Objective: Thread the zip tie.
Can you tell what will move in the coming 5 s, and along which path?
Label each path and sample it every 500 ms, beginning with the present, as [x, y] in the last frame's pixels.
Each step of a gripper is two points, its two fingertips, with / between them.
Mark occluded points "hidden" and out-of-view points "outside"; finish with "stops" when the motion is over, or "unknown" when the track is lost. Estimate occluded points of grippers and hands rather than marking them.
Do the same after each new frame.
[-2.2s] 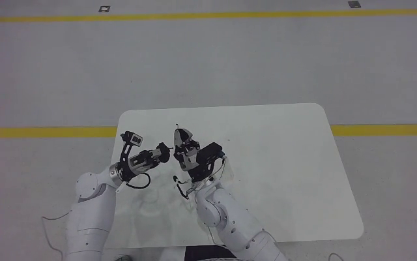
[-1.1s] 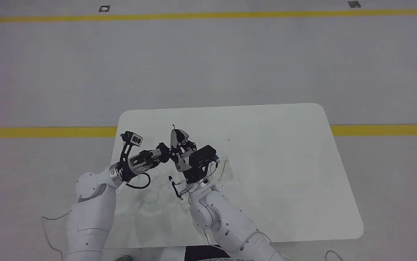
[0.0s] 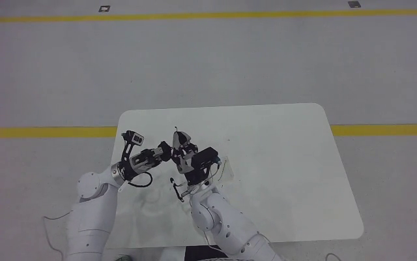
black knotted cord: [177, 138] [177, 138] [177, 138] [177, 138] [177, 136] [176, 137] [175, 138] [175, 136] [175, 133] [172, 131] [163, 124]
small black zip tie: [171, 147] [171, 147] [171, 146] [170, 144] [169, 142] [169, 141] [170, 142] [169, 141] [167, 139] [165, 136] [157, 134]
robot's left gripper: [171, 147]/[170, 147] [171, 147]/[170, 147] [170, 146]/[170, 146] [170, 145]/[170, 145] [168, 141]/[168, 141] [170, 142]/[170, 142] [170, 142]/[170, 142] [170, 142]/[170, 142] [165, 137]/[165, 137] [166, 138]/[165, 137] [156, 135]/[155, 135]
robot's right gripper: [174, 132]/[175, 132] [174, 133]/[175, 133] [174, 133]/[175, 133] [166, 135]/[182, 129] [171, 135]/[179, 131] [176, 133]/[176, 133] [174, 134]/[175, 134] [173, 137]/[174, 137] [169, 143]/[192, 131] [167, 152]/[205, 130] [159, 157]/[196, 129]

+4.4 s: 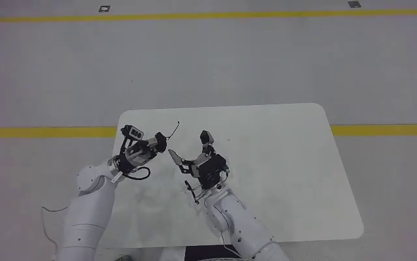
black knotted cord: [174, 132] [165, 126] [159, 122] [157, 121] [155, 120] stops
small black zip tie: [166, 137] [159, 134] [154, 132] stops
robot's left gripper: [166, 138]/[165, 138] [156, 134]/[156, 133] [153, 133]/[153, 133] stops
robot's right gripper: [167, 152]/[205, 131] [160, 157]/[197, 128] [160, 159]/[196, 131] [160, 156]/[196, 130] [158, 152]/[195, 128] [157, 143]/[175, 131] [153, 141]/[164, 133] [150, 139]/[160, 132] [151, 135]/[158, 131] [153, 133]/[156, 131] [157, 131]/[157, 131]

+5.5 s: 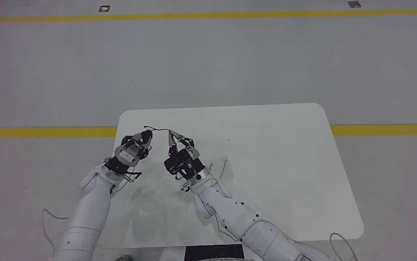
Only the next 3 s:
black knotted cord: [158, 129] [160, 130] [163, 131] [166, 132] [167, 132] [168, 134] [156, 142]
robot's right gripper: [169, 130]/[169, 130] [172, 131]/[172, 131] [175, 132]/[175, 132] [179, 133]/[179, 133] [181, 133]/[181, 133] [181, 133]/[183, 133] [179, 143]/[215, 123]

